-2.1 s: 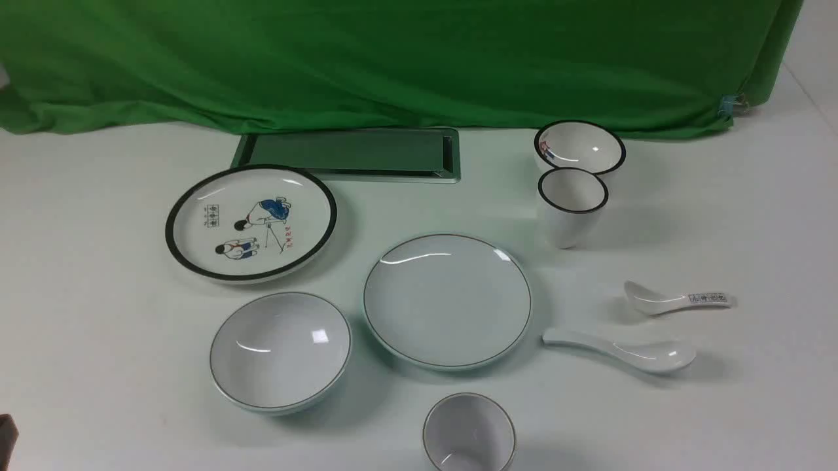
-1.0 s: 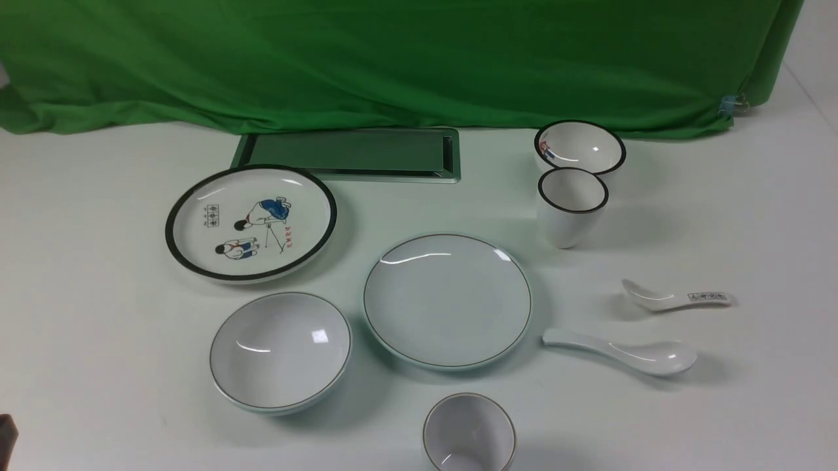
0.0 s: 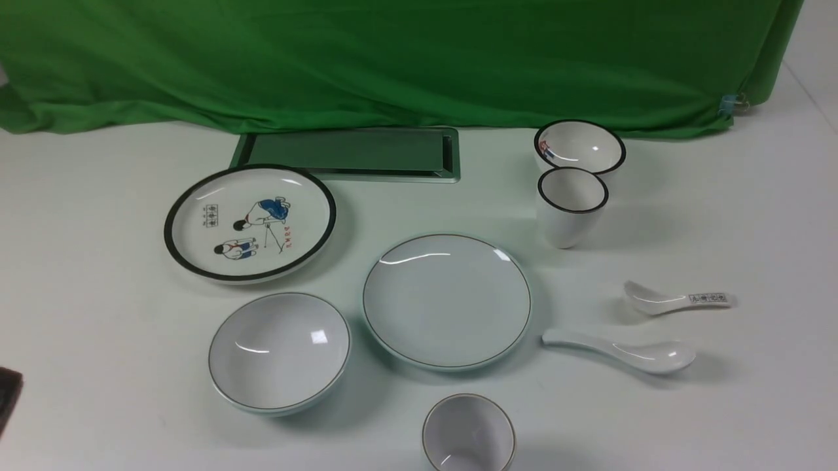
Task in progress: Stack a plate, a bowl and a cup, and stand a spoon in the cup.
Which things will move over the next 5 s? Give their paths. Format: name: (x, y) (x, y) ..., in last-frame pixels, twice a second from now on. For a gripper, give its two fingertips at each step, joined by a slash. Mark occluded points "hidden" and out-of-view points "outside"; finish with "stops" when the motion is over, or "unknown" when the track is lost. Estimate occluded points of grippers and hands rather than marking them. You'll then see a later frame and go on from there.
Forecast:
pale blue bowl: (280, 353) (280, 353) (280, 353) (291, 338) (354, 260) (394, 275) (435, 290) stops
pale blue cup with thin rim: (469, 438) (469, 438) (469, 438) (469, 438) (469, 438) (469, 438) (469, 438) (469, 425) (461, 354) (426, 273) (428, 276)
robot's left gripper: outside (12, 363)/(16, 364) (187, 348)/(237, 364) (212, 354)/(255, 358) (297, 241)/(300, 241) (391, 262)/(394, 262) (367, 257)/(400, 263) (279, 195)/(339, 212) (271, 235)/(298, 244) (272, 229)/(290, 236) (270, 229)/(290, 236)
robot's right gripper: outside outside (673, 353)/(675, 352) (613, 365)/(614, 363) (618, 372)/(619, 369) (616, 377)/(620, 372) (515, 382)/(551, 337) (473, 435)/(504, 389) (483, 282)/(487, 276) (440, 257)/(444, 252) (495, 244)/(534, 202)

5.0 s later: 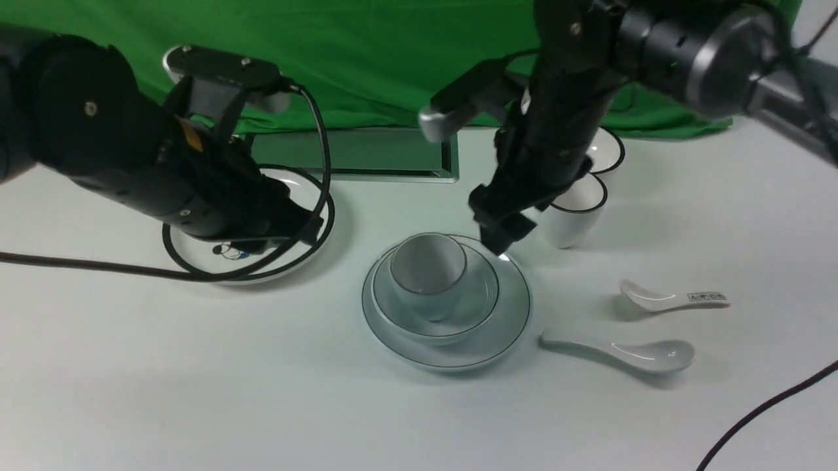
plain pale blue spoon: (621, 352) (621, 352) (626, 361) (536, 232) (450, 182) (416, 206) (427, 233) (437, 235) stops
robot's left gripper: (270, 229)/(290, 236) (268, 232)/(289, 239) (268, 229)/(290, 236) (263, 232)/(285, 239) (196, 231)/(222, 240) (193, 227)/(219, 236) (175, 246)/(202, 254) (50, 352)/(52, 353) (28, 349)/(29, 349) stops
robot's right gripper: (495, 244)/(534, 202) (565, 368)/(577, 324) (560, 350)/(565, 333) (479, 190)/(490, 178) (398, 119)/(414, 110) (374, 153)/(389, 143) (370, 155)/(396, 135) (539, 60)/(542, 58) (765, 156)/(772, 149) (791, 134)/(798, 127) outside

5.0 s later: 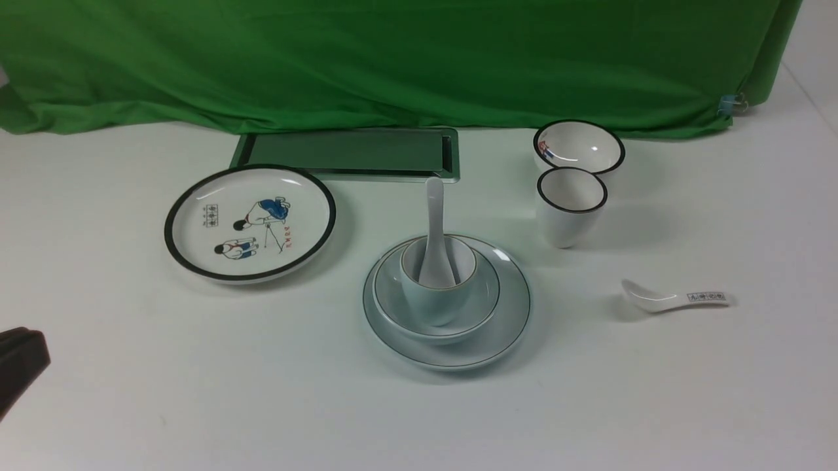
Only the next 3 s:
robot's left gripper: (28, 349)/(29, 349) (28, 349)/(29, 349) (28, 348)/(29, 348) (28, 348)/(29, 348) (35, 332)/(36, 332) (18, 436)/(19, 437) (8, 423)/(9, 424)

